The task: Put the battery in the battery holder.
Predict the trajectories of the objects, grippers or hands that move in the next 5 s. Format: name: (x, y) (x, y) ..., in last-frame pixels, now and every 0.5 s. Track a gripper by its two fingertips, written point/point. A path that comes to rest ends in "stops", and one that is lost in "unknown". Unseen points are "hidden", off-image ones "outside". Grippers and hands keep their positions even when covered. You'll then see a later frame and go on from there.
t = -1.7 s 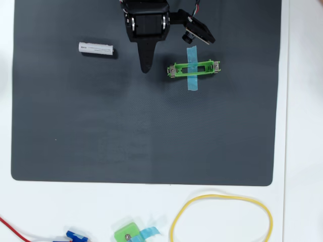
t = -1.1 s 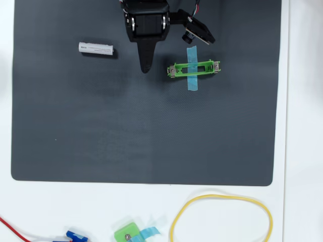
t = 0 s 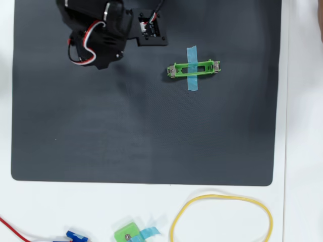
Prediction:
white cylindrical battery: hidden hidden hidden hidden hidden hidden hidden (152, 55) (188, 58) (195, 61) (198, 62)
gripper: (115, 46)/(115, 33) (114, 44)/(115, 31) (113, 44)/(115, 31) (117, 42)/(119, 30) (118, 43)/(120, 32) (118, 45)/(118, 41) (135, 53)/(135, 48) (160, 50)/(160, 46) (191, 65)/(191, 61) (192, 61)/(192, 57) (200, 62)/(199, 58)

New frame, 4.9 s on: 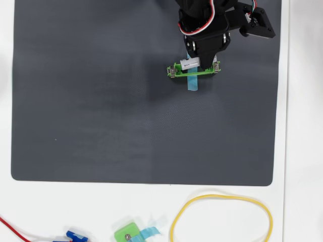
white cylindrical battery: (198, 62) (199, 63) (199, 65) (201, 68) (200, 71) (197, 70) stops
gripper: (199, 62)/(199, 59) (200, 62)/(199, 58) (199, 64)/(198, 60) (203, 70)/(203, 67) (201, 70)/(200, 66) (193, 67)/(192, 63) (193, 67)/(192, 63) (193, 67)/(192, 63) (192, 67)/(192, 63) (194, 70)/(194, 66) (193, 70)/(193, 66)

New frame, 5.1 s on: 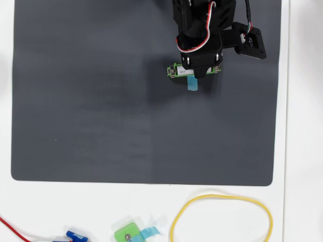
gripper: (193, 70)/(193, 66) (193, 70)/(193, 66) (193, 70)/(193, 66) (192, 69)/(192, 65) (192, 69)/(192, 65) (190, 66)/(190, 53) (191, 66)/(191, 54) (189, 81)/(189, 81) (186, 80)/(186, 80) (189, 84)/(189, 84) (188, 83)/(188, 83)

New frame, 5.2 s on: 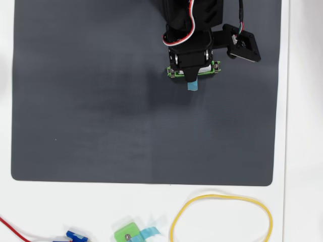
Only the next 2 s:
gripper: (187, 81)/(187, 81) (185, 75)/(185, 75) (180, 68)/(180, 68) (186, 78)/(186, 78) (173, 85)/(173, 85)

